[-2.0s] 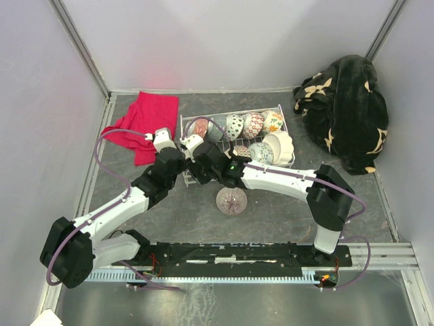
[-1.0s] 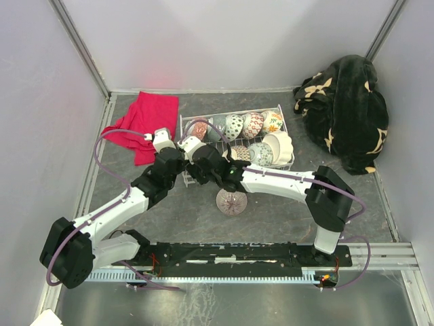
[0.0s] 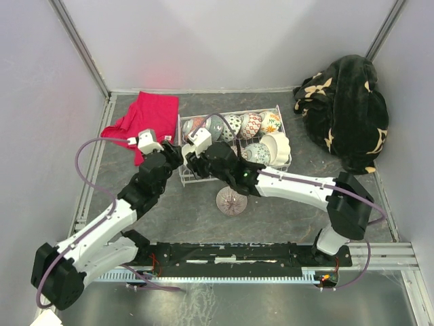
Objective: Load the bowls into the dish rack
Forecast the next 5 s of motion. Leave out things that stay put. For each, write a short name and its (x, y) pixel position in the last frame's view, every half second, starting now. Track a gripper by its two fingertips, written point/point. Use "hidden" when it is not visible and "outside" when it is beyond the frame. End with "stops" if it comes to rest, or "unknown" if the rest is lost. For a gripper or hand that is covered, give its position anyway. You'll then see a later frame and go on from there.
plain white bowl: (191, 156) (189, 156) (191, 155) (193, 154) (194, 147) (192, 151) (194, 154) (200, 154) (200, 154) (196, 154) (192, 154)
robot's right gripper: (188, 165)/(196, 157) (184, 168)/(190, 162) (186, 167)/(187, 166) (187, 164)/(187, 164) (192, 144)/(192, 144) (189, 148)/(189, 148) (195, 150)/(195, 150) (202, 149)/(202, 149) (202, 149)/(202, 149) (197, 149)/(197, 149) (192, 150)/(192, 150)

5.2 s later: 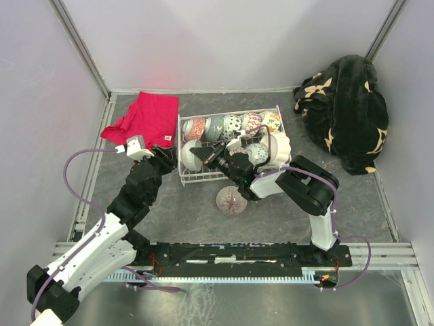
plain white bowl: (191, 155) (191, 155) (192, 157) (194, 160) (194, 160) (195, 160) (195, 160) (196, 161) (198, 161) (202, 162) (205, 161)
robot's right gripper: (191, 149)/(191, 149) (192, 150)/(192, 150) (193, 153)/(193, 153) (196, 155)/(196, 155) (197, 155)/(197, 155) (198, 155)/(198, 155) (200, 155)/(200, 155) (203, 156)/(203, 156) (207, 157)/(207, 157) (212, 158)/(212, 158) (217, 161)/(217, 161)

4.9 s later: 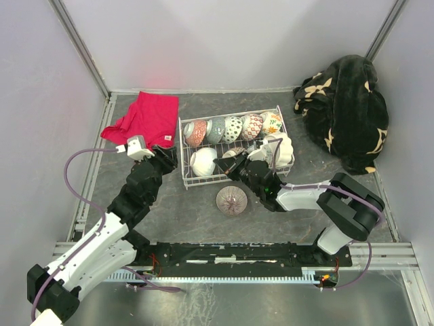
robot's left gripper: (165, 151)/(174, 147) (167, 152)/(176, 148) (172, 154)/(181, 151) (176, 154)/(185, 151) (178, 153)/(186, 151) (183, 154)/(191, 152) (190, 155)/(196, 154) (190, 154)/(195, 153) stops
robot's right gripper: (217, 161)/(217, 161) (221, 165)/(221, 165) (221, 164)/(223, 165) (221, 165)/(225, 167) (218, 165)/(225, 167) (215, 163)/(223, 165) (214, 162)/(223, 165) (217, 168)/(227, 170) (218, 190)/(230, 188) (220, 212)/(230, 206) (215, 192)/(230, 184)

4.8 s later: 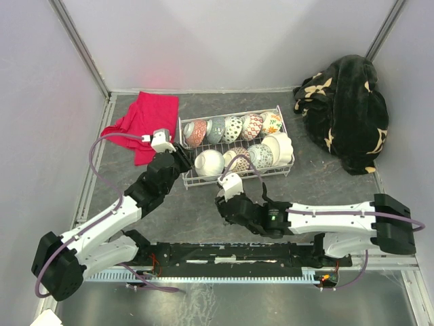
robot's left gripper: (186, 152)/(193, 150) (191, 152)/(197, 150) (191, 152)/(197, 151) (191, 152)/(197, 151) (193, 153)/(197, 152) (196, 155)/(196, 155) (196, 155)/(196, 154) (197, 154)/(197, 154) (197, 153)/(197, 153) (199, 153)/(199, 153) (201, 154)/(201, 154)
robot's right gripper: (219, 209)/(230, 201) (215, 170)/(232, 167) (212, 168)/(229, 169) (206, 162)/(224, 167) (205, 159)/(221, 165) (209, 161)/(223, 166) (210, 164)/(219, 167) (210, 166)/(215, 168) (211, 166)/(215, 167) (214, 167)/(218, 168) (218, 166)/(221, 167)

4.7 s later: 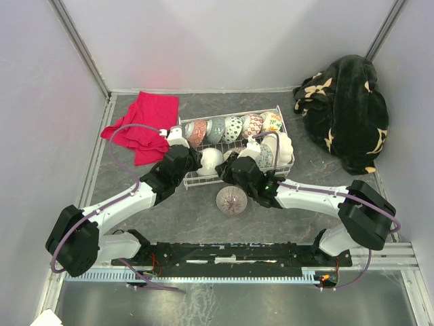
plain white bowl: (210, 162) (210, 163) (209, 164) (208, 159) (208, 157) stops
robot's left gripper: (200, 154)/(200, 154) (201, 154)/(201, 154) (201, 154)/(201, 154) (200, 154)/(200, 154) (199, 154)/(199, 154) (199, 154)/(199, 154) (198, 154)/(198, 154) (195, 151)/(195, 151) (193, 148)/(193, 148) stops
robot's right gripper: (217, 167)/(220, 167) (216, 165)/(222, 167) (211, 164)/(224, 167) (207, 161)/(221, 165) (206, 161)/(216, 165) (204, 159)/(218, 164) (203, 158)/(218, 163) (202, 155)/(218, 162) (202, 154)/(218, 161) (211, 154)/(230, 157) (210, 134)/(228, 134)

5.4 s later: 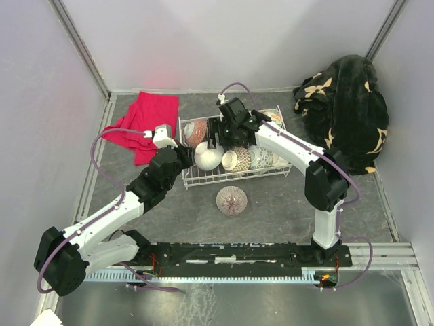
robot's right gripper: (209, 147)/(226, 145) (204, 146)/(220, 146) (205, 146)/(220, 147) (204, 144)/(218, 145) (205, 144)/(217, 145) (206, 144)/(215, 146) (205, 145)/(212, 147) (200, 159)/(207, 160) (202, 160)/(209, 162) (206, 159)/(212, 161) (212, 161)/(214, 161)

